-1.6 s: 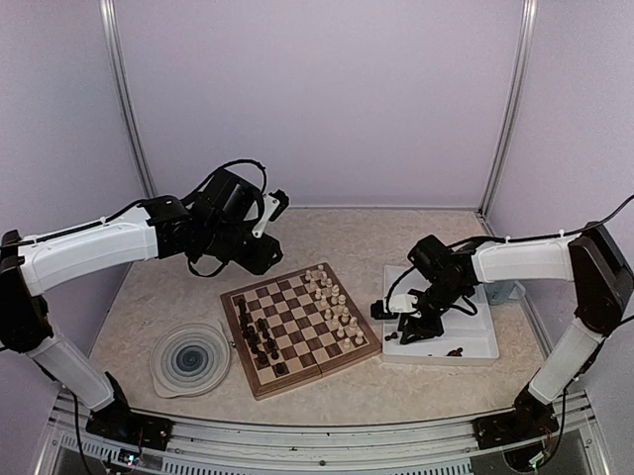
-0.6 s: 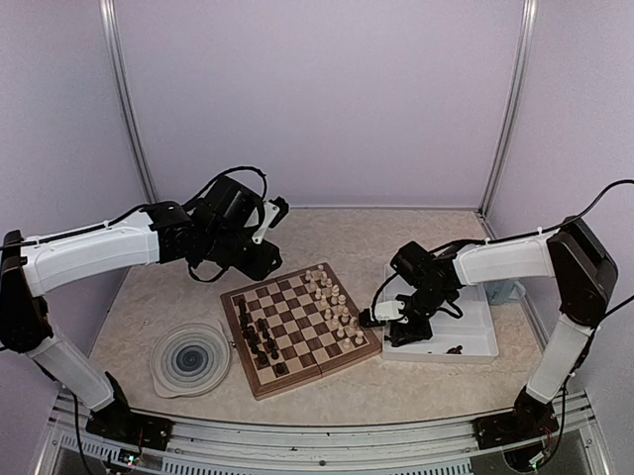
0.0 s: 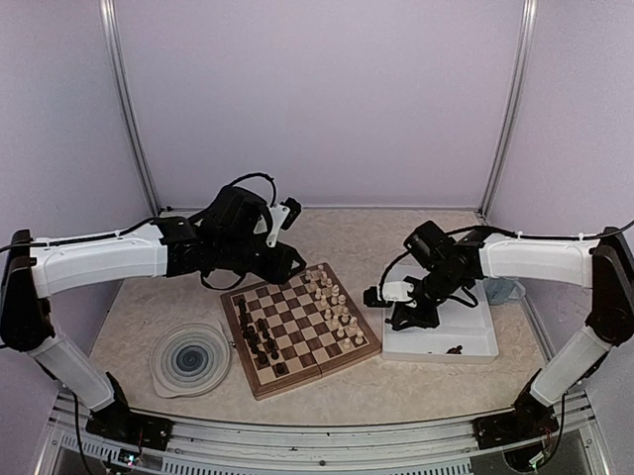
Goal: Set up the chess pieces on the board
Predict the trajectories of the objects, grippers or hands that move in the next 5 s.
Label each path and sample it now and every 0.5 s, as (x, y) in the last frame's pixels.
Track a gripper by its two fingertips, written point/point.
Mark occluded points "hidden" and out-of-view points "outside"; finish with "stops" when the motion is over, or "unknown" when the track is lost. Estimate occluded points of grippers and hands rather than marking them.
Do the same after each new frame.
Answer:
dark chess pawn: (390, 321) (384, 295) (379, 274) (379, 274) (379, 274) hidden hidden hidden hidden hidden (257, 313)
robot's left gripper: (290, 260)/(304, 266) (345, 266)/(355, 265) (371, 269)/(378, 267) (374, 274)/(379, 272) (373, 274)/(376, 274) (286, 258)/(289, 259) (261, 295)/(264, 296) (256, 305)/(259, 307) (257, 307)/(261, 310) stops
robot's right gripper: (395, 327)/(395, 322) (380, 281)/(380, 275) (380, 282)/(380, 276) (380, 282)/(380, 276) (383, 284)/(383, 269) (411, 305)/(414, 289) stops

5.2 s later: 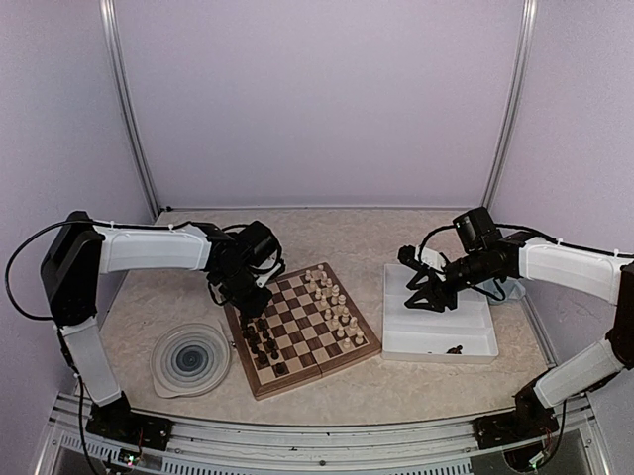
dark chess rook: (455, 351) (455, 351) (455, 351) (455, 351) (449, 345) (442, 342) (438, 342) (434, 329) (428, 305) (423, 296) (423, 295)
dark chess rook: hidden hidden hidden hidden (457, 345) (449, 342) (446, 340) (442, 328) (435, 306) (432, 298) (432, 297)
dark chess pawn: (457, 349) (457, 349) (457, 349) (457, 349) (439, 346) (427, 342) (424, 339) (424, 328) (418, 306) (415, 296) (416, 296)
dark chess pawn: (430, 354) (430, 354) (430, 354) (430, 354) (430, 354) (431, 349) (430, 346) (426, 336) (420, 315) (416, 305) (415, 305)
robot's left gripper: (253, 308)/(260, 313) (259, 286)/(269, 293) (308, 235)/(322, 242) (325, 238)/(338, 244) (326, 238)/(339, 244) (331, 243)/(344, 249) (335, 243)/(347, 249) (348, 251)/(359, 257) (379, 275)/(388, 281) (407, 302)/(414, 310) (412, 297)/(417, 302)
robot's right gripper: (407, 304)/(410, 287) (418, 303)/(421, 287) (453, 328)/(454, 315) (461, 350)/(461, 337) (460, 352)/(459, 343) (454, 350)/(453, 338) (447, 345)/(446, 340) (443, 324)/(443, 320) (438, 309)/(438, 306) (434, 303)/(434, 300) (434, 303)/(434, 299)

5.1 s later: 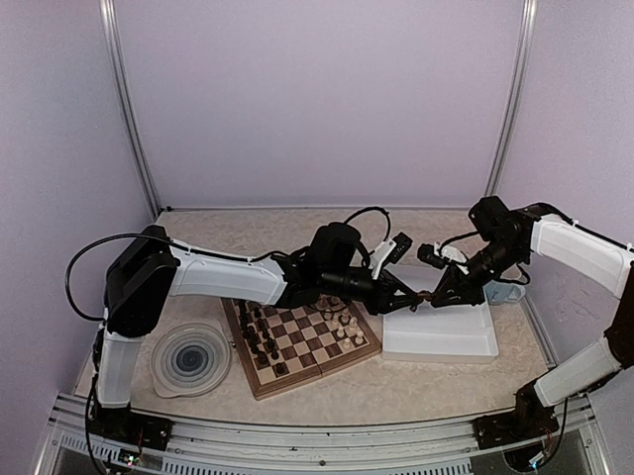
dark chess rook: (423, 295) (420, 295) (416, 296) (413, 296) (413, 288) (394, 271) hidden (226, 287) (225, 298) (230, 296) (233, 297)
dark chess rook: (432, 297) (428, 295) (425, 293) (421, 291) (420, 285) (420, 301) (421, 307) stops
dark chess pawn: (416, 296) (425, 314) (434, 332) (443, 349) stops
dark chess pawn: (415, 306) (414, 318) (413, 331) (412, 342) stops
robot's left gripper: (414, 297)/(417, 301) (412, 305)/(414, 307) (406, 321)/(408, 323) (407, 294)/(409, 296) (412, 287)/(414, 289) (399, 281)/(401, 283) (283, 230)/(287, 231) (220, 286)/(224, 287) (221, 298)/(225, 300) (226, 297)/(230, 299) (230, 298)/(234, 300)
robot's right gripper: (434, 304)/(434, 300) (450, 343)/(450, 339) (440, 334)/(441, 318) (415, 307)/(414, 291) (410, 304)/(408, 295) (414, 313)/(413, 309) (416, 318)/(416, 314) stops

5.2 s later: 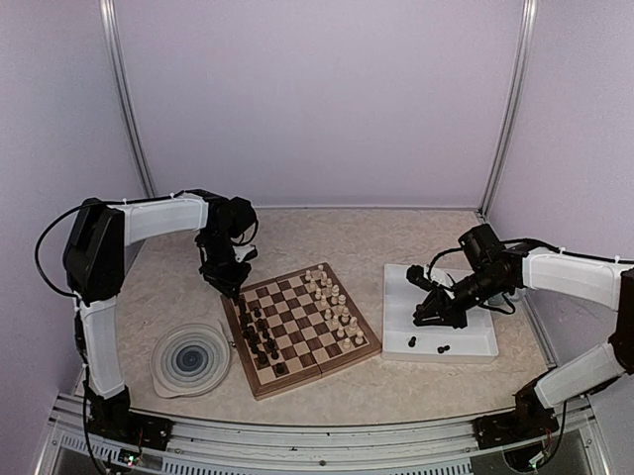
dark chess rook: (420, 309) (420, 309) (421, 310) (395, 280) (376, 290) (377, 288) (377, 283) (379, 281) (383, 278) stops
robot's left gripper: (232, 297)/(236, 299) (231, 297)/(239, 300) (227, 277)/(238, 281) (309, 230)/(324, 233) (362, 258)/(375, 257) (355, 275)/(368, 273) (366, 273)/(377, 270) (376, 280)/(382, 279) (381, 275)/(382, 274) (375, 273)/(377, 272) (378, 277)/(386, 274)
robot's right gripper: (416, 321)/(416, 318) (416, 322)/(416, 318) (417, 324)/(417, 320) (394, 291)/(393, 286) (375, 303)/(374, 298) (376, 301)/(376, 296) (375, 295)/(374, 290) (377, 295)/(376, 288) (382, 290)/(382, 280) stops

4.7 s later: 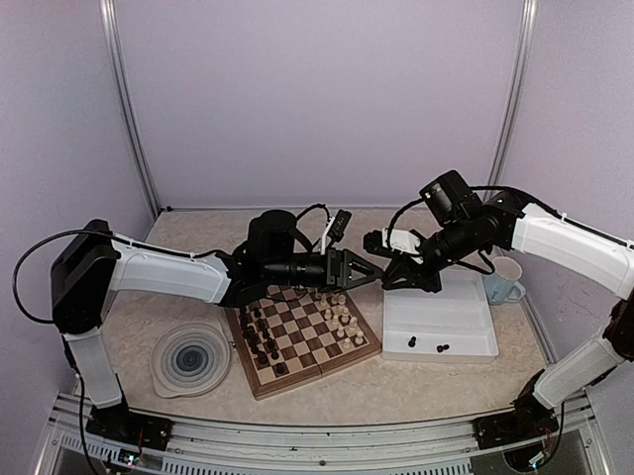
dark chess rook: (383, 276) (386, 279) (387, 279) (378, 254) (374, 235) (383, 234) (389, 234) (391, 234) (386, 229) (356, 251) (318, 341)
robot's left gripper: (375, 277)/(381, 274) (378, 279)/(385, 277) (381, 280)/(385, 278) (367, 263)/(368, 261) (368, 228)/(368, 227) (377, 232)/(378, 231) (384, 232)/(384, 231) (385, 230)/(385, 229) (387, 230)/(388, 228) (291, 198)/(308, 196) (188, 202)/(229, 200)
robot's right gripper: (385, 285)/(385, 280) (386, 291)/(386, 286) (387, 291)/(387, 285) (404, 250)/(406, 230) (402, 236)/(392, 233) (402, 231)/(392, 231) (400, 231)/(392, 231) (398, 233)/(391, 234) (394, 232)/(392, 232) (359, 254)/(358, 250) (317, 350)/(315, 345)

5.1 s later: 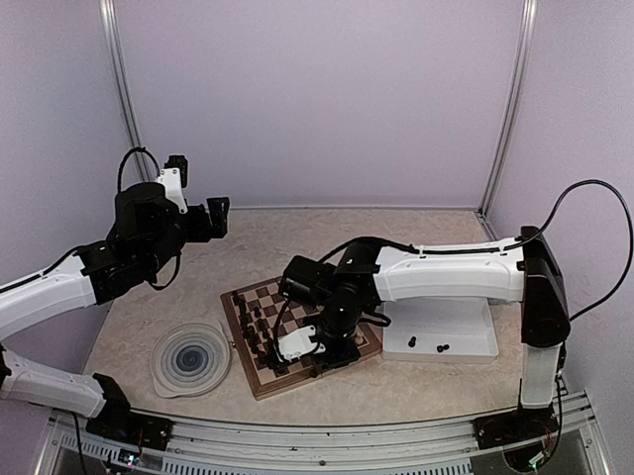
dark chess rook: (314, 372) (315, 366) (310, 360) (308, 357) (308, 357) (308, 357) (307, 358) hidden hidden hidden (265, 374)
robot's left gripper: (186, 203)/(227, 201) (190, 204)/(230, 204) (198, 210)/(238, 211) (211, 214)/(243, 218) (285, 310)/(302, 325) (303, 343)/(316, 355) (308, 356)/(313, 361) (290, 345)/(293, 348) (265, 362)/(269, 365) (264, 367)/(268, 371) (265, 370)/(268, 374)
robot's right gripper: (320, 368)/(318, 363) (320, 363)/(318, 359) (314, 359)/(311, 350) (317, 358)/(310, 340) (409, 278)/(414, 261) (412, 283)/(418, 266) (411, 282)/(417, 265) (410, 284)/(416, 267) stops

